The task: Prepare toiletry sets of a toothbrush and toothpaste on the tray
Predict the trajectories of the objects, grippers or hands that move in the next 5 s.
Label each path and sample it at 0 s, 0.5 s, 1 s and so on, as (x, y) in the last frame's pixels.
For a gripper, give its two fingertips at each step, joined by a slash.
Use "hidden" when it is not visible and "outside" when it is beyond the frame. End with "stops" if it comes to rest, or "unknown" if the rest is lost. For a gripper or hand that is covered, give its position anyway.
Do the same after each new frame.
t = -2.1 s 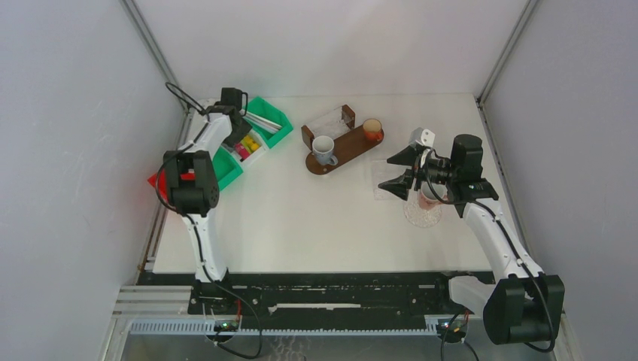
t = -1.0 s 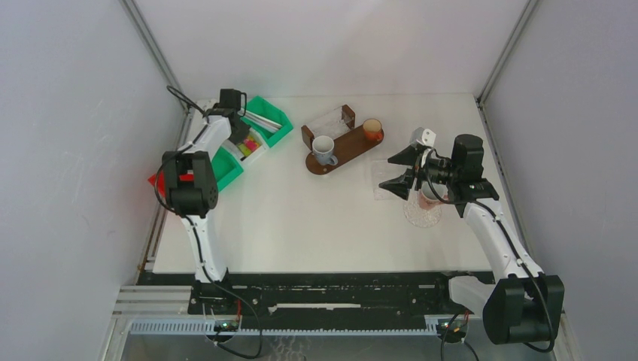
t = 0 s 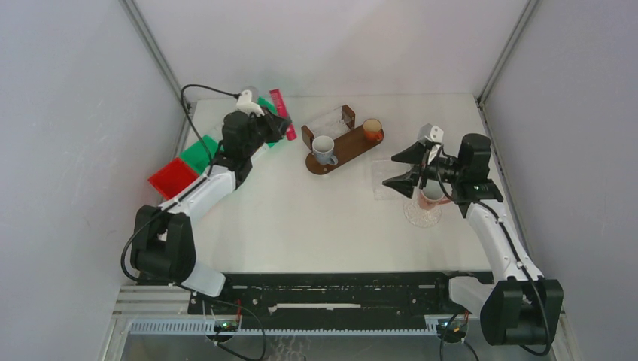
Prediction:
pink toothpaste tube: (283, 114) (356, 149) (370, 160) (373, 162) (374, 161) (380, 159) (389, 155) (390, 155) (388, 157) (383, 160) (381, 163)
robot's left gripper: (288, 120)/(289, 120) (359, 154)/(360, 155) (361, 170)/(363, 171) (362, 172)/(363, 174) (361, 172)/(363, 174) (351, 154)/(370, 175) (333, 145)/(360, 164) (328, 143)/(356, 160) stops
robot's right gripper: (384, 180)/(392, 158) (388, 172)/(395, 151) (381, 164)/(390, 146) (365, 163)/(375, 152) (368, 160)/(368, 160) (383, 155)/(383, 155) (391, 147)/(391, 147) (391, 148)/(391, 148) (388, 151)/(388, 151) (382, 153)/(382, 153) (376, 159)/(380, 157)

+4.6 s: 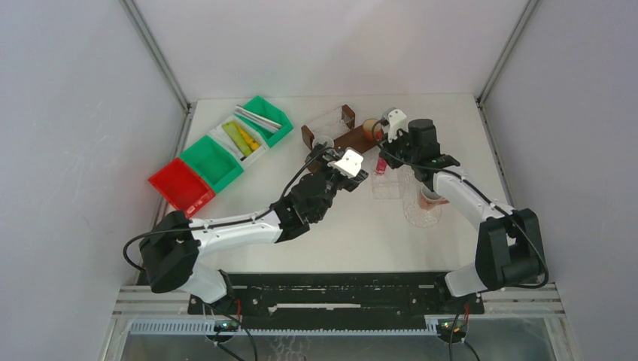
robot's left gripper: (328, 143)/(356, 160) (328, 143)/(356, 160) (327, 143)/(355, 159) (257, 115)/(286, 114) (239, 121)/(253, 108) (237, 133)/(245, 126) (240, 143)/(249, 136) (239, 148)/(247, 140) (239, 148)/(245, 143) stops
robot's right gripper: (381, 153)/(382, 153) (373, 160)/(381, 155) (378, 151)/(390, 142) (378, 157)/(386, 146) stops

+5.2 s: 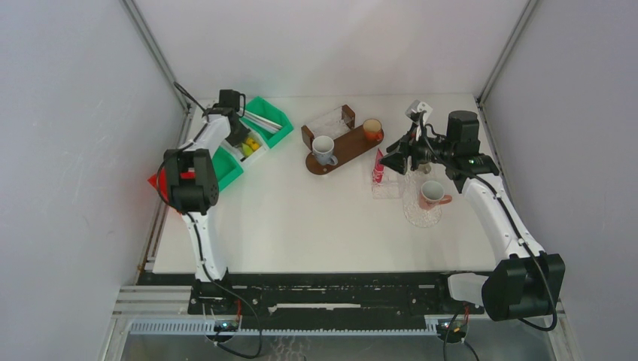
lime green toothpaste tube: (240, 140) (240, 133) (277, 127) (344, 161) (363, 177) (369, 183) (367, 186) (367, 183) stops
robot's left gripper: (242, 144)/(243, 143) (239, 131)/(240, 130) (278, 134)/(279, 134) (347, 167)/(347, 168) (368, 186)/(368, 187) (371, 188)/(371, 190) (341, 171)/(351, 195) (337, 159)/(357, 171) (347, 153)/(365, 157) (358, 158)/(373, 161) (368, 161)/(368, 161)
robot's right gripper: (380, 160)/(387, 149) (379, 161)/(386, 150) (376, 170)/(380, 158) (372, 179)/(372, 161) (366, 187)/(364, 166) (363, 180)/(363, 177) (362, 183)/(361, 181) (359, 180)/(359, 178) stops

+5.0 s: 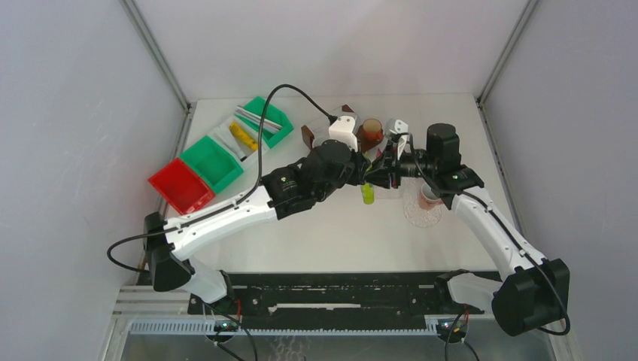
lime green toothpaste tube: (368, 179) (351, 176) (327, 145) (338, 85) (343, 80) (336, 87) (337, 94) (337, 98) stops
robot's left gripper: (368, 161)/(368, 161) (351, 160)/(351, 160) (320, 133)/(320, 133) (338, 73)/(338, 73) (342, 75)/(342, 75) (336, 75)/(336, 75) (336, 84)/(336, 84) stops
robot's right gripper: (359, 177)/(360, 173) (359, 186)/(362, 168) (370, 180)/(374, 162) (381, 173)/(386, 156) (386, 169)/(392, 154) stops

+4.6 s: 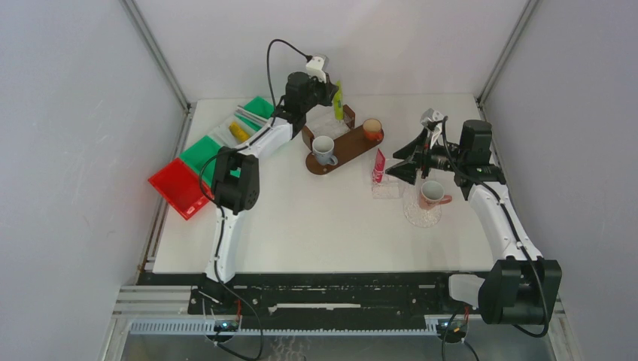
robot's left gripper: (338, 88)/(338, 88) (338, 86)/(338, 86) (337, 90)/(337, 90) (336, 95)/(336, 95) (329, 93)/(338, 95) (292, 69)/(311, 73) (234, 103)/(245, 93) (235, 121)/(239, 115) (234, 125)/(239, 119) (234, 128)/(238, 122) (236, 132)/(240, 126)

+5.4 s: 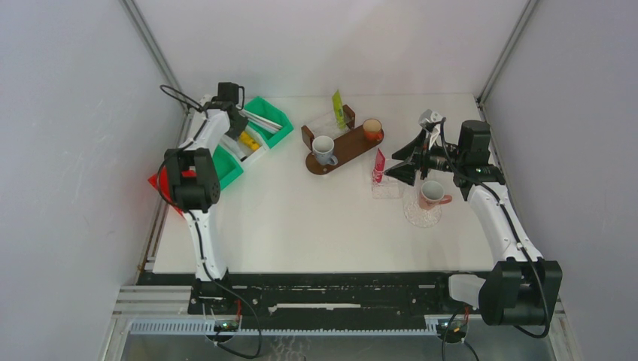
yellow toothpaste tube: (245, 137) (245, 137) (245, 136) (245, 136) (245, 136) (245, 136) (245, 137) (245, 140) (249, 138) (260, 125) (271, 112)
robot's left gripper: (238, 137)/(242, 130) (241, 144)/(247, 136) (244, 140)/(248, 135) (245, 138)/(247, 135) (244, 142)/(248, 135) (245, 143)/(249, 137) (246, 141)/(246, 141) (245, 144)/(245, 144) (241, 136)/(241, 136) (243, 130)/(243, 130) (261, 113)/(261, 113)

